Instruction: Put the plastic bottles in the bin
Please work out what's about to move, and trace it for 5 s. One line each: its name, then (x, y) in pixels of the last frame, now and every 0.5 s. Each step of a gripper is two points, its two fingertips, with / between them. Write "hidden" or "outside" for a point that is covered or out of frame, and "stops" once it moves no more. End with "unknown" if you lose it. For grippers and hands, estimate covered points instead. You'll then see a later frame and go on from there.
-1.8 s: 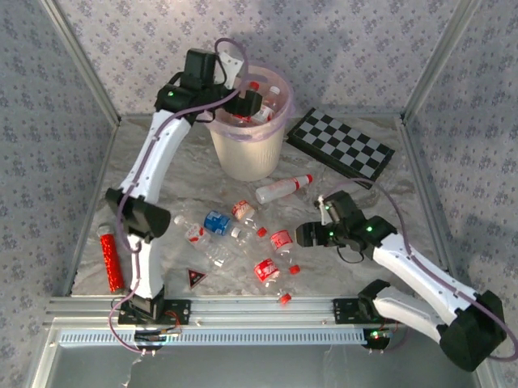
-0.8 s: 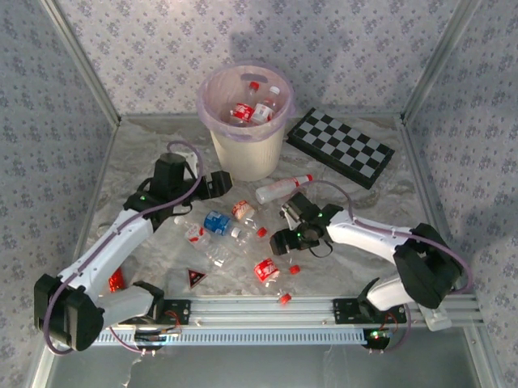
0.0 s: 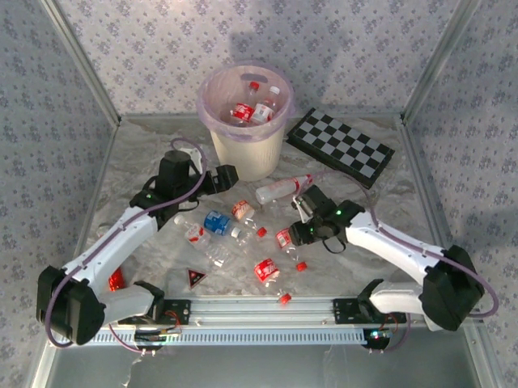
clear cola bottle with red label: (284, 236) (280, 238) (283, 235) (288, 234) (295, 215) (278, 206) (272, 204) (260, 173) (240, 103) (238, 93) (245, 109)
robot's left gripper: (216, 177)/(236, 171) (220, 176)/(240, 170) (219, 175)/(239, 168) (218, 175)/(239, 168) (227, 169)/(244, 161) (257, 177)/(273, 170) (264, 173)/(273, 170) (251, 151)/(261, 148) (208, 61)/(221, 60) (237, 55)/(253, 59) (246, 101)/(259, 105)
robot's right gripper: (294, 236)/(306, 231) (280, 246)/(305, 235) (278, 245)/(297, 236) (285, 243)/(298, 236) (295, 227)/(305, 220) (279, 217)/(288, 210) (275, 218)/(283, 211) (271, 221)/(294, 204) (291, 209)/(318, 198) (298, 212)/(325, 205) (302, 215)/(330, 212)

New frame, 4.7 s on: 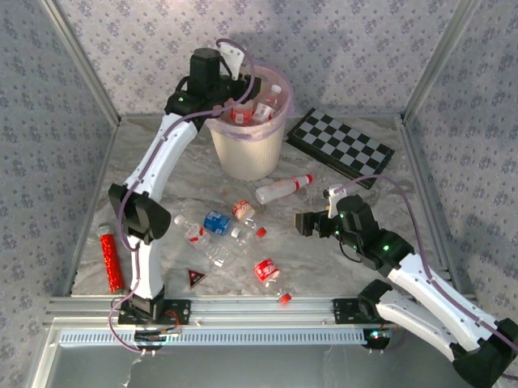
clear cola bottle with red label: (242, 103) (247, 113) (246, 116) stops
frosted bottle with red cap: (283, 188) (283, 188) (283, 188) (283, 188) (286, 189) (298, 193) (309, 197) (308, 203) (298, 204) (297, 201) (283, 166)
clear cola bottle with red label: (241, 110) hidden hidden (226, 103) stops
robot's left gripper: (243, 73)/(258, 77) (246, 102)/(260, 106) (239, 92)/(264, 99) (215, 87)/(244, 97) (195, 159)/(222, 163) (196, 156)/(222, 157) (201, 151)/(225, 152) (246, 145)/(264, 146) (283, 164)/(299, 169) (293, 169)/(299, 171) (290, 160)/(296, 162)
robot's right gripper: (299, 214)/(326, 208) (310, 212)/(337, 216) (316, 187)/(334, 203) (298, 173)/(310, 186) (290, 173)/(302, 186) (293, 175)/(301, 183) (322, 163)/(328, 166) (297, 186)/(302, 182) (285, 190)/(288, 185) (286, 183)/(290, 178) (283, 188)/(298, 169)

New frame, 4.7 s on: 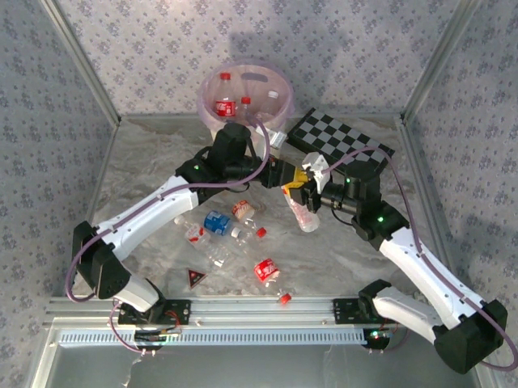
clear cola bottle with red label: (245, 118) (245, 118) (245, 118) (244, 119) (236, 124) (230, 131) stops
frosted bottle with red cap: (297, 200) (274, 144) (252, 87) (245, 78) (245, 100) (243, 116) (252, 122) stops
clear bottle with orange and red label: (241, 209) (241, 209) (241, 209) (241, 209) (241, 209) (239, 208) (242, 205) (242, 205) (240, 207) (240, 200) (242, 188)
white bin with purple liner: (246, 123) (246, 123) (246, 123) (245, 123) (239, 127) (231, 134) stops
clear cola bottle with red label: (226, 103) (226, 103) (226, 103) (225, 105) (217, 111) (207, 120) stops
clear water bottle with white cap: (265, 112) (265, 112) (265, 112) (265, 113) (259, 116) (253, 121) (257, 121) stops
robot's left gripper: (293, 168)/(299, 170) (274, 127)/(280, 128) (218, 38)/(226, 37) (229, 53)/(238, 53) (233, 77)/(242, 78) (243, 103)/(250, 105) (236, 99)/(258, 104) (211, 65)/(242, 73) (166, 152)/(196, 149) (177, 182)/(199, 171) (170, 173)/(189, 158)
robot's right gripper: (286, 182)/(290, 177) (297, 187)/(317, 167) (320, 195)/(344, 183) (319, 200)/(343, 189) (318, 200)/(342, 191) (312, 201)/(335, 193) (287, 223)/(308, 209) (263, 222)/(276, 207) (249, 220)/(261, 204) (251, 217)/(258, 207) (258, 199)/(265, 188)

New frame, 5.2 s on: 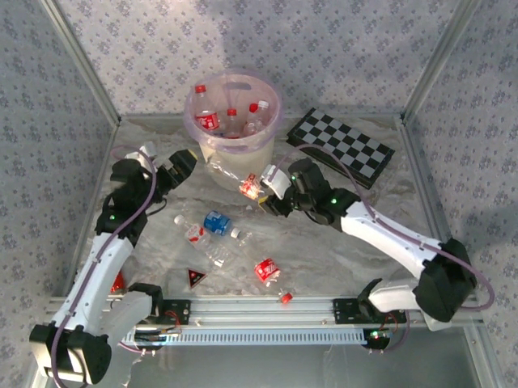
clear cola bottle with red label: (232, 129) (232, 129) (232, 129) (232, 129) (232, 129) (232, 129) (237, 132) (242, 135) stops
clear bottle with orange and red label: (243, 181) (235, 186) (228, 179) (220, 129) (217, 81) (234, 81) (244, 95) (251, 110) (254, 117) stops
clear cola bottle with red label: (264, 267) (264, 267) (264, 267) (264, 267) (264, 267) (264, 267) (264, 267) (264, 267) (264, 267) (265, 265) (271, 250)
clear water bottle with white cap: (257, 121) (257, 121) (257, 121) (257, 121) (257, 121) (257, 121) (259, 128) (261, 136) stops
robot's left gripper: (178, 169)/(193, 153) (205, 173)/(216, 159) (204, 168)/(211, 160) (177, 104)/(186, 97) (180, 50)/(194, 44) (211, 50)/(227, 48) (248, 84)/(263, 88) (250, 101)/(264, 105) (244, 68)/(270, 75) (227, 67)/(257, 72) (188, 102)/(217, 101)
robot's right gripper: (261, 199)/(268, 188) (252, 207)/(259, 196) (246, 211)/(257, 193) (275, 207)/(297, 185) (294, 212)/(320, 194) (295, 215)/(320, 198) (294, 215)/(320, 199) (293, 222)/(318, 206) (270, 272)/(291, 251) (263, 284)/(281, 266) (271, 268)/(284, 255)

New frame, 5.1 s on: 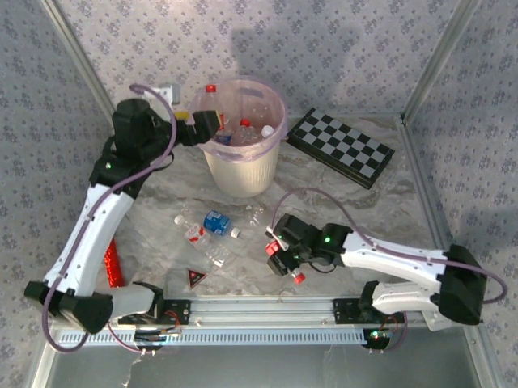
clear cola bottle with red label: (244, 137) (244, 137) (244, 137) (244, 137) (244, 137) (244, 137) (244, 137) (244, 138) (242, 140) (242, 145) (243, 147)
clear cola bottle with red label: (274, 243) (254, 209) (238, 200) (230, 189) (221, 167) (212, 108) (221, 87) (231, 104) (238, 120) (238, 128) (236, 130)
clear water bottle with white cap: (261, 139) (261, 139) (261, 139) (261, 139) (261, 139) (261, 139) (261, 139) (261, 141) (259, 143) (258, 149) (259, 151)
robot's left gripper: (189, 115)/(215, 112) (199, 155)/(216, 148) (215, 171)/(233, 166) (215, 166)/(224, 163) (195, 135)/(206, 131) (178, 65)/(190, 61) (202, 48)/(217, 48) (230, 84)/(244, 87) (239, 90)/(253, 93) (250, 101)/(263, 105) (246, 73)/(272, 83)
robot's right gripper: (272, 263)/(286, 250) (253, 229)/(263, 214) (237, 219)/(247, 203) (232, 223)/(243, 204) (242, 216)/(260, 188) (283, 212)/(308, 191) (285, 214)/(311, 195) (286, 215)/(311, 195) (279, 218)/(305, 200) (271, 225)/(295, 205) (268, 227)/(292, 206)

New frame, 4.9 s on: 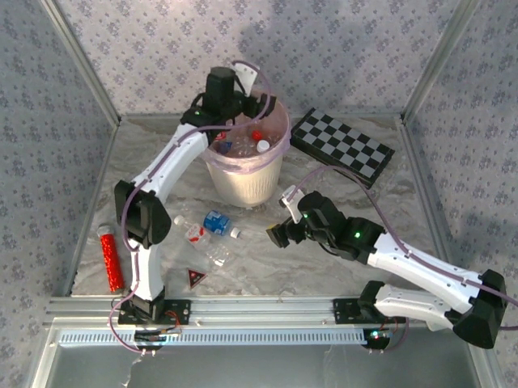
clear cola bottle with red label: (243, 147) (243, 147) (243, 147) (243, 147) (243, 147) (251, 141) (256, 137) stops
clear bottle with orange and red label: (254, 126) (254, 126) (254, 126) (254, 126) (254, 126) (259, 120) (263, 116) stops
clear cola bottle with red label: (236, 130) (236, 130) (236, 130) (236, 130) (236, 130) (241, 124) (245, 120) stops
clear water bottle with white cap: (206, 242) (206, 242) (205, 242) (202, 239) (215, 215) (240, 171) (244, 152) (236, 152) (227, 151) (225, 108) (235, 96)
white bin with purple liner: (242, 146) (242, 146) (242, 146) (242, 146) (242, 146) (248, 140) (252, 137) stops
clear cola bottle with red label: (215, 124) (215, 124) (215, 124) (215, 124) (215, 124) (221, 119) (225, 115) stops
clear water bottle with white cap: (259, 151) (259, 151) (259, 151) (259, 151) (259, 151) (266, 145) (271, 141) stops
robot's left gripper: (248, 85)/(272, 94) (208, 72)/(241, 80) (120, 163)/(148, 149) (137, 183)/(159, 167) (153, 194)/(173, 176) (170, 210)/(189, 193) (164, 165)/(180, 148) (197, 127)/(200, 108) (195, 110)/(196, 103) (185, 60)/(189, 53) (200, 44)/(208, 40)
robot's right gripper: (270, 226)/(294, 205) (241, 245)/(256, 222) (206, 269)/(218, 240) (210, 264)/(219, 247) (217, 238)/(226, 220) (263, 175)/(276, 160) (264, 180)/(277, 162) (251, 180)/(263, 161) (235, 185)/(251, 160) (283, 165)/(314, 140) (305, 171)/(338, 158)

